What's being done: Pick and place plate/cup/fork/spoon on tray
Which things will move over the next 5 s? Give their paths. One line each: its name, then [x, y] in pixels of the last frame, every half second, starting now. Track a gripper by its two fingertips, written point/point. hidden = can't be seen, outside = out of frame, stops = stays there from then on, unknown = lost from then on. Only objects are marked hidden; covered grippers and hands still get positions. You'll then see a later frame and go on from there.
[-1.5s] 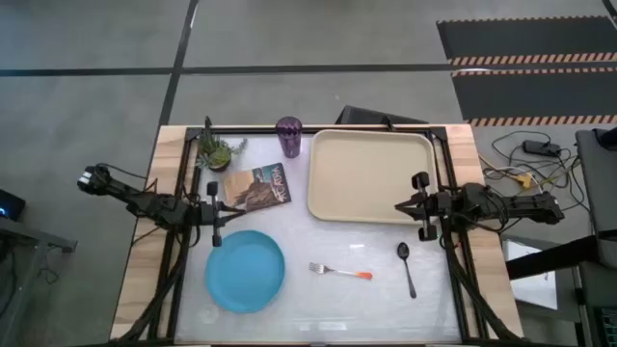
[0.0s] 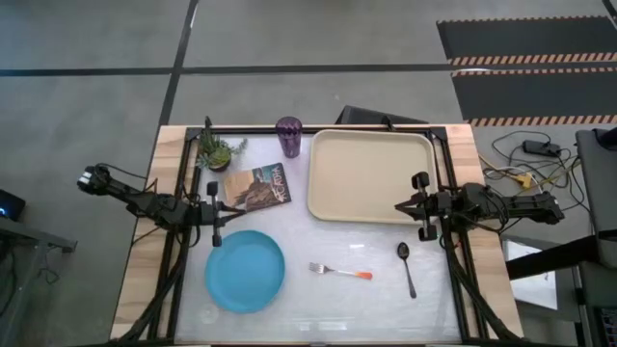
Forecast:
robot's left gripper: [246, 214]/[246, 214] [246, 214]/[246, 214] [246, 214]/[246, 214] [246, 213]/[246, 213] [228, 194]/[228, 195] [225, 188]/[225, 188] [261, 163]/[262, 163] [300, 143]/[300, 143] [291, 136]/[291, 136] [289, 132]/[291, 141] [291, 134]/[293, 143]
robot's right gripper: [397, 208]/[397, 208] [397, 208]/[397, 208] [397, 208]/[397, 208] [397, 208]/[397, 208] [402, 200]/[402, 200] [420, 184]/[420, 184] [412, 184]/[412, 184] [410, 185]/[410, 185] stops

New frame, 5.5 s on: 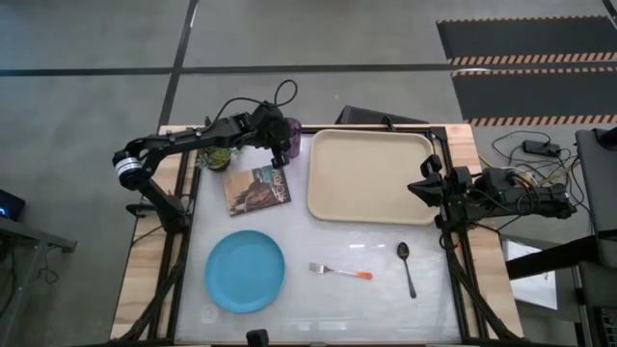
purple cup: [289, 137] [288, 133] [310, 129] [327, 132] [329, 134] [328, 137] [328, 140] [329, 142] stops
robot's left gripper: [290, 139]/[291, 145] [292, 140]/[292, 140] [312, 132]/[312, 132] [330, 137]/[330, 137] [335, 136]/[335, 136] [334, 141]/[334, 141] [335, 140]/[336, 142] [335, 141]/[337, 145] [333, 138]/[335, 143] [330, 170]/[330, 170] [327, 152]/[327, 152]

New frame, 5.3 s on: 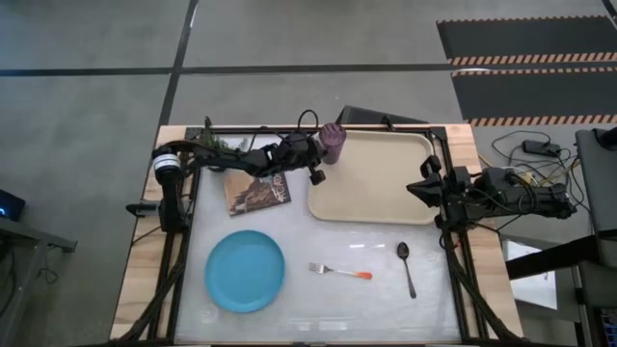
robot's left gripper: [328, 151]/[328, 151] [328, 143]/[328, 143] [324, 159]/[324, 159] [300, 186]/[300, 186] [286, 182]/[286, 182] [276, 181]/[276, 181] [259, 197]/[259, 197] stops
robot's right gripper: [406, 188]/[406, 188] [406, 188]/[406, 188] [404, 189]/[404, 189] [380, 195]/[380, 195] [339, 215]/[339, 215] [299, 232]/[299, 232] [273, 246]/[273, 245] [268, 240]/[269, 239] [268, 244]/[270, 233] [268, 246]/[271, 236] [268, 240]/[268, 240]

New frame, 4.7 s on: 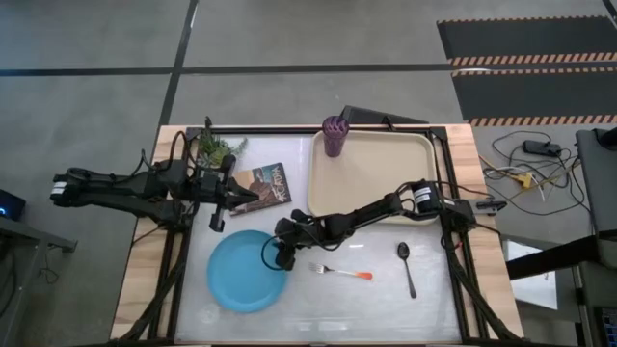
blue plate: [247, 271] [258, 282] [261, 283] [314, 223] [357, 186] [375, 173] [380, 172] stops
robot's right gripper: [269, 244]/[271, 238] [266, 242]/[266, 242] [272, 236]/[272, 236] [336, 191]/[336, 191] [388, 166]/[388, 166] [408, 161]/[408, 161] [405, 164]/[410, 163] [377, 172]/[380, 171] [375, 174]/[375, 174] [376, 171]/[376, 171] [347, 232]/[347, 232]

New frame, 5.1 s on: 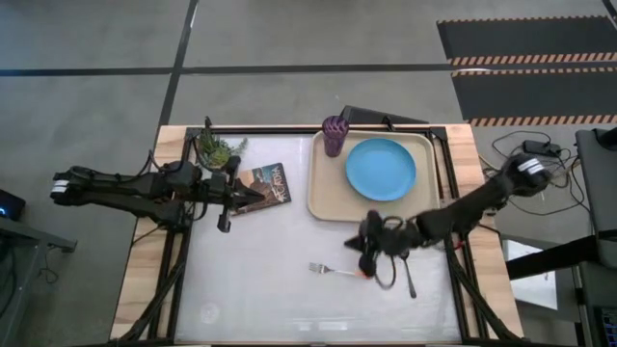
fork with orange handle: [340, 271] [340, 271] [340, 271] [340, 271] [334, 254] [328, 238] [327, 209] [326, 196] [331, 190] stops
robot's left gripper: [265, 197]/[265, 197] [265, 198]/[265, 198] [265, 197]/[265, 197] [264, 196]/[264, 196] [264, 195]/[264, 195] [264, 195]/[264, 195] [253, 190]/[253, 190] [250, 180]/[250, 180] [251, 170]/[251, 170] stops
robot's right gripper: [344, 246]/[344, 246] [334, 277]/[334, 277] [332, 281]/[332, 275] [335, 281]/[336, 274] [335, 278]/[335, 277] [325, 250]/[325, 250] [325, 205]/[325, 205] [320, 190]/[320, 190] [328, 188]/[328, 188] stops

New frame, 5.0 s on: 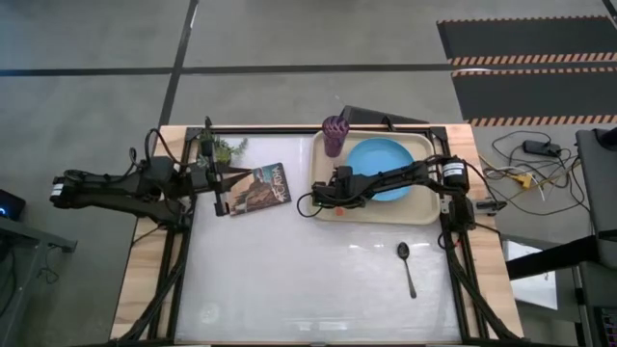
dark metal spoon: [407, 268] [407, 268] [407, 268] [407, 268] [407, 268] [407, 268] [408, 268] [409, 268] [396, 267] [378, 246] [372, 222]
robot's right gripper: [332, 187]/[333, 187] [329, 187]/[330, 187] [325, 185]/[333, 185] [321, 223]/[328, 220] [378, 271]/[385, 269] [397, 277]/[408, 273] [399, 277]/[408, 274] [405, 276]/[405, 276] [394, 277]/[395, 277] [367, 250]/[367, 250] [377, 206]/[377, 206]

